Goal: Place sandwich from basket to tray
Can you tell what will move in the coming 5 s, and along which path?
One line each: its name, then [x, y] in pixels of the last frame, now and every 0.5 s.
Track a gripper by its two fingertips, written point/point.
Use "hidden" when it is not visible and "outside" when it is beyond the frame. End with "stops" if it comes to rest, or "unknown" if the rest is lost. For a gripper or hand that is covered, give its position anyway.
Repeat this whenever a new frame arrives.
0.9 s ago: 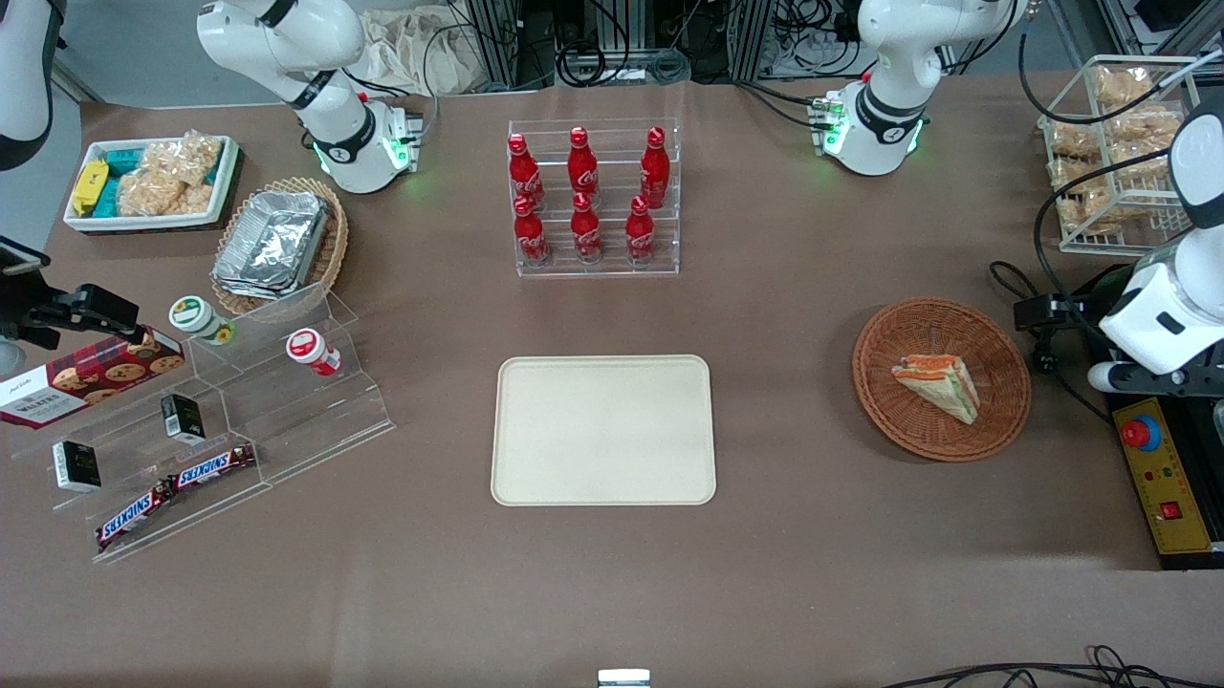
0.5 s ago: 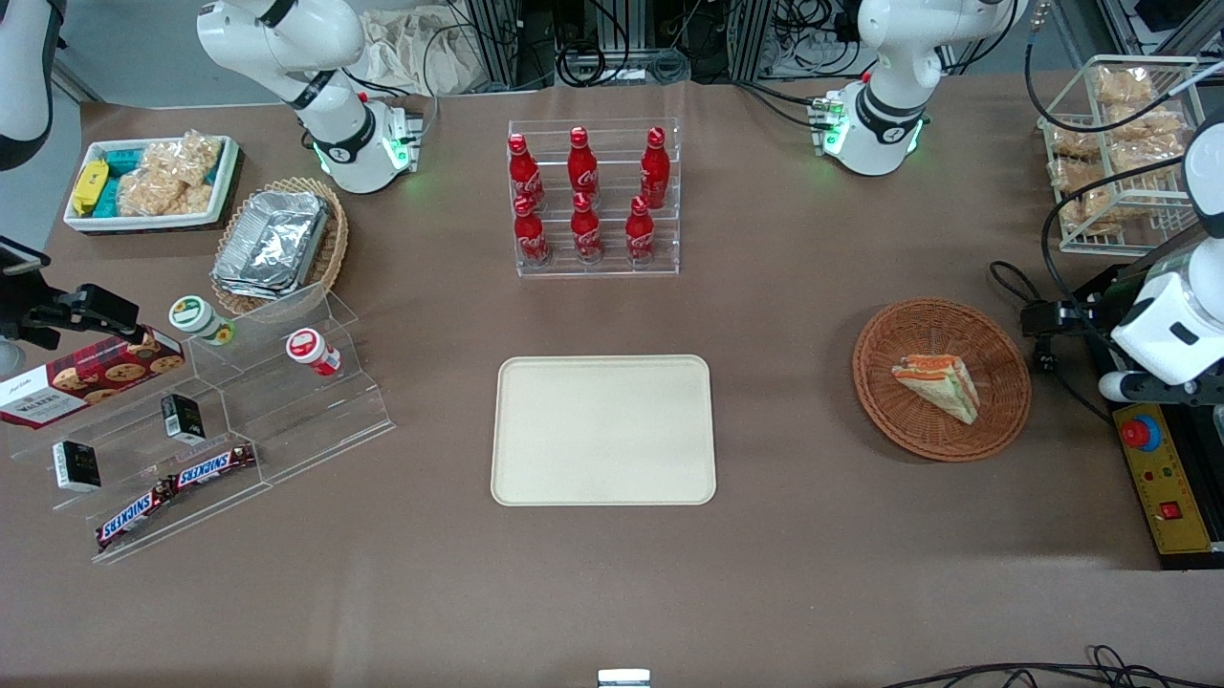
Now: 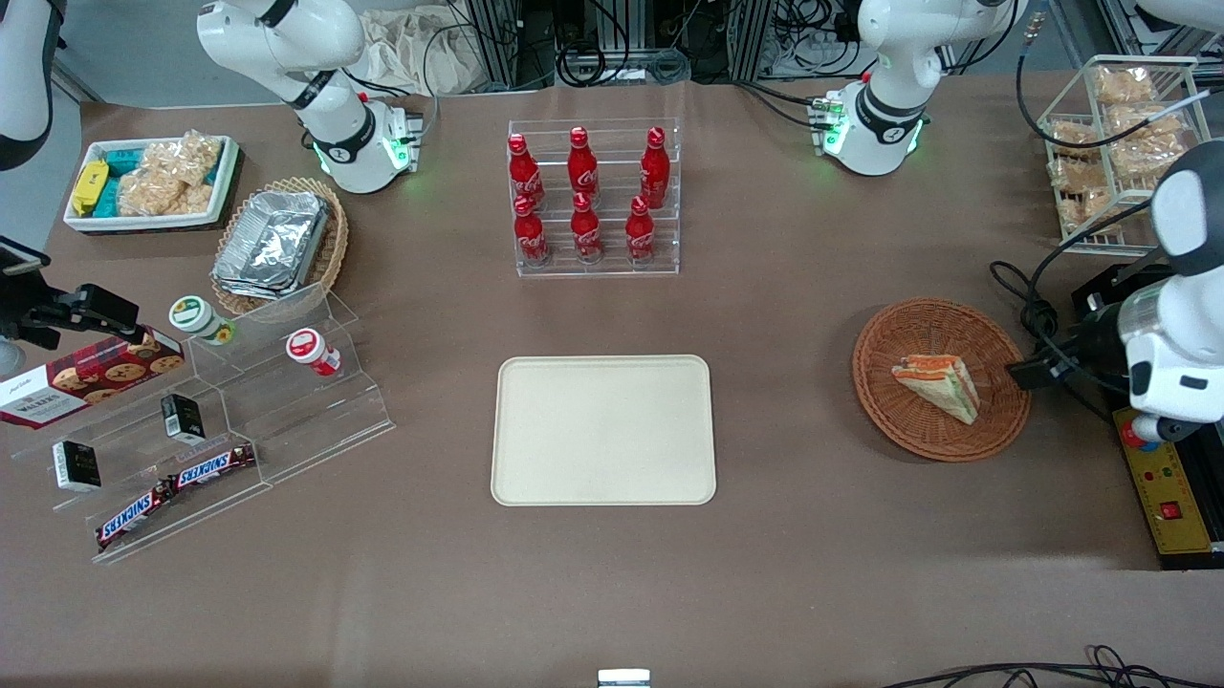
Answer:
wrapped triangular sandwich: [939, 386] [939, 386] [939, 386] [939, 386] [940, 386] [945, 386] [936, 393] [835, 412] [741, 431] hidden hidden
gripper: [1018, 385]/[1071, 348] [967, 417]/[989, 368] [944, 402]/[966, 356] [937, 392]/[962, 349] [942, 397]/[961, 356] [953, 394]/[958, 378] [964, 397]/[970, 387] [852, 409]/[864, 404] [731, 443]/[743, 441] [675, 430]/[686, 429] [667, 429]/[688, 428]

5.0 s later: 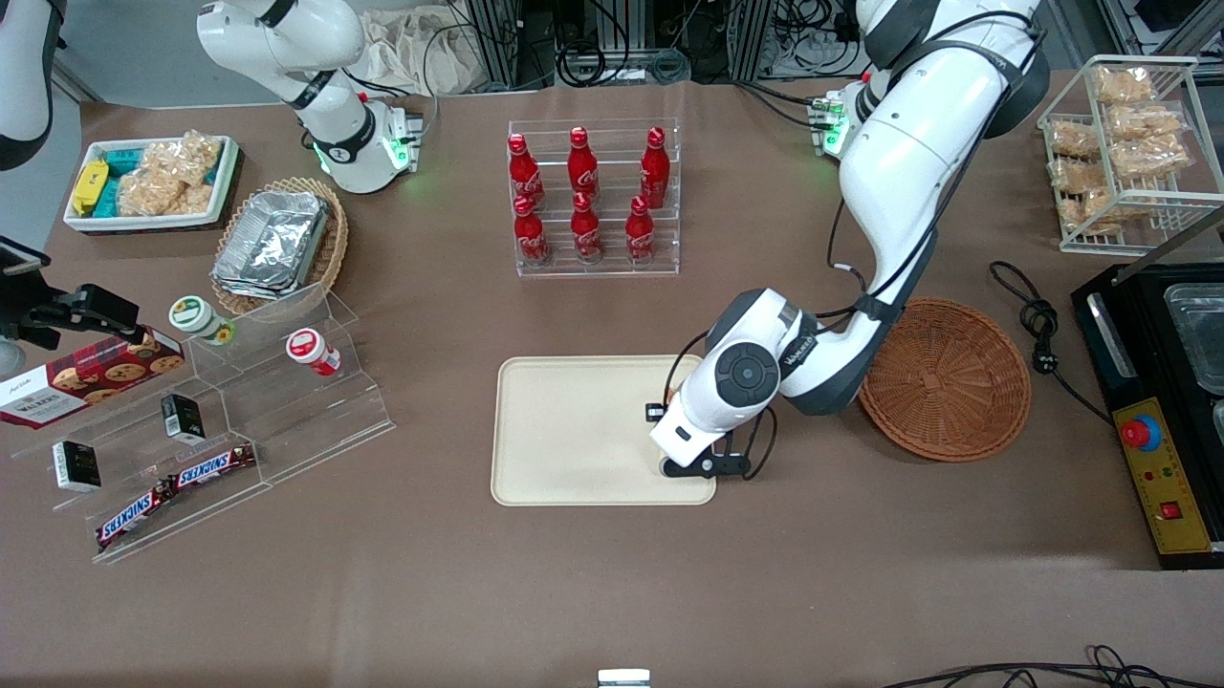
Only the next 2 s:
gripper: [668, 429]/[687, 428] [664, 423]/[717, 420] [732, 415]/[791, 407] [792, 363]/[853, 351] [888, 317]/[957, 313]

